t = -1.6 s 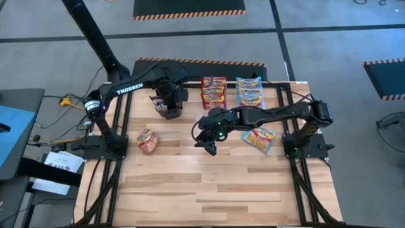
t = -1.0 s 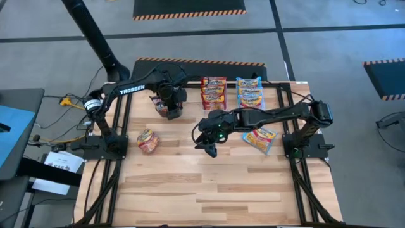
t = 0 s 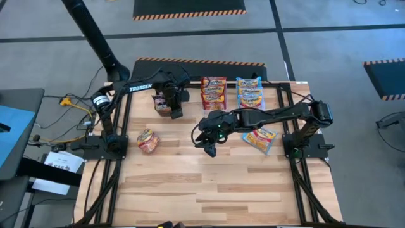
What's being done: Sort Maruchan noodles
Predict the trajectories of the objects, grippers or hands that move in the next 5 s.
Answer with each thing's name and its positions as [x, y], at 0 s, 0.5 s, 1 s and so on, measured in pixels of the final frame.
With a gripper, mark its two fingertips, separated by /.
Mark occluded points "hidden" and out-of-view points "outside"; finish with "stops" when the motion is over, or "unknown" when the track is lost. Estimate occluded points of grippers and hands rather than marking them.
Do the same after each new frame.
robot's left gripper: [178, 112]/[179, 116] [181, 113]/[182, 116] [173, 106]/[174, 110] [175, 110]/[176, 113] [176, 104]/[177, 107] [176, 101]/[176, 105] [167, 106]/[167, 111] [159, 115]/[159, 120] [158, 122]/[157, 127] stops
robot's right gripper: [195, 147]/[196, 141] [195, 147]/[196, 141] [196, 147]/[196, 141] [196, 147]/[196, 141] [198, 149]/[199, 143] [210, 148]/[212, 142] [233, 149]/[235, 142] [253, 152]/[256, 145] [264, 141]/[269, 135] [264, 135]/[269, 129] [260, 139]/[265, 132]

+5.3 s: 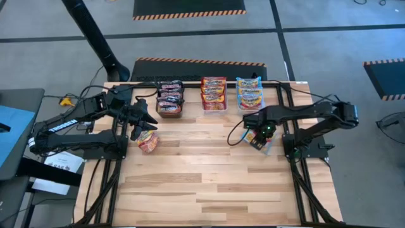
blue Maruchan noodle packet: [260, 139] [261, 138] [260, 138] [256, 125] [252, 111] [249, 100] stops
robot's right gripper: [261, 142]/[266, 136] [259, 143]/[264, 137] [259, 140]/[260, 139] [255, 138]/[255, 138] [253, 117]/[253, 117] [254, 99]/[254, 99] [254, 101]/[254, 101] [254, 104]/[254, 103] [251, 106]/[253, 101] [248, 110]/[250, 106] [245, 111]/[247, 108]

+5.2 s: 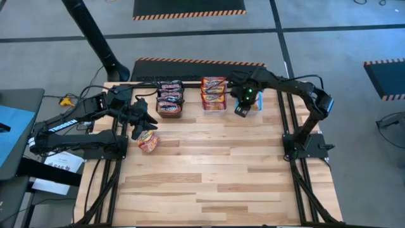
robot's left gripper: [158, 123]/[158, 127] [158, 123]/[158, 127] [158, 123]/[158, 127] [158, 123]/[158, 127] [158, 123]/[158, 127] [157, 121]/[158, 125] [156, 119]/[157, 123] [152, 125]/[155, 129] [148, 133]/[151, 138] [146, 137]/[150, 142] [145, 139]/[150, 143]
robot's right gripper: [243, 111]/[245, 108] [244, 111]/[246, 108] [245, 108]/[247, 106] [245, 111]/[247, 109] [240, 112]/[243, 109] [238, 110]/[240, 107] [235, 115]/[237, 112] [233, 117]/[236, 114] [234, 117]/[237, 114] [234, 121]/[236, 117] [234, 123]/[236, 119]

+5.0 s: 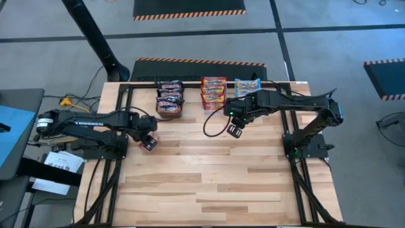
red Maruchan noodle packet: [148, 141] [147, 141] [147, 141] [153, 142] [169, 143] [181, 129] [185, 106] [200, 96] [209, 98] [211, 99] [212, 100]
robot's left gripper: [145, 139]/[150, 143] [144, 140]/[148, 144] [145, 141]/[148, 143] [152, 145]/[152, 145] [168, 146]/[168, 146] [180, 131]/[180, 131] [183, 105]/[183, 105] [196, 95]/[196, 95] [204, 89]/[204, 89] [206, 91]/[206, 91] [209, 95]/[209, 95]
robot's right gripper: [234, 123]/[236, 119] [234, 123]/[236, 119] [232, 123]/[235, 119] [232, 123]/[235, 119] [232, 123]/[235, 119] [228, 121]/[231, 117] [224, 112]/[227, 109] [224, 102]/[227, 98] [224, 102]/[227, 98] [223, 101]/[226, 98] [221, 100]/[224, 97]

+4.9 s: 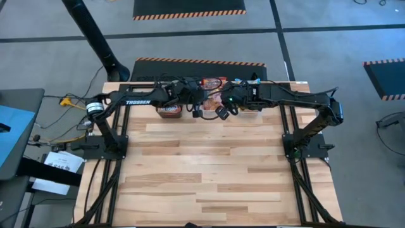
robot's left gripper: [209, 97]/[209, 97] [209, 99]/[209, 99] [210, 98]/[210, 98] [208, 93]/[209, 97] [197, 91]/[198, 94] [179, 104]/[180, 108] [172, 116]/[173, 120] [172, 116]/[173, 120] [172, 116]/[173, 120] [171, 116]/[172, 120] [160, 121]/[160, 124]
robot's right gripper: [221, 100]/[224, 97] [221, 100]/[224, 97] [221, 100]/[224, 97] [221, 100]/[224, 97] [220, 103]/[223, 100] [213, 99]/[216, 97] [207, 104]/[210, 101] [210, 106]/[213, 104] [210, 111]/[213, 109] [209, 111]/[211, 108] [204, 107]/[207, 103]

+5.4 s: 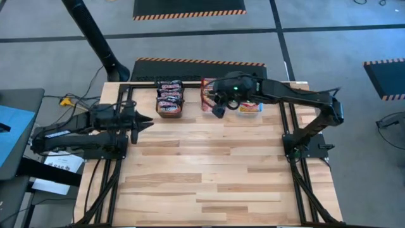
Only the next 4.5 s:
robot's left gripper: [154, 119]/[155, 123] [149, 122]/[149, 126] [153, 127]/[153, 130] [157, 127]/[157, 130] [157, 127]/[157, 130] [157, 128]/[157, 132] [157, 129]/[158, 133] stops
robot's right gripper: [207, 97]/[209, 93] [223, 107]/[225, 103] [236, 115]/[237, 111] [241, 123]/[242, 119] [246, 126]/[247, 122] [250, 125]/[250, 121] stops

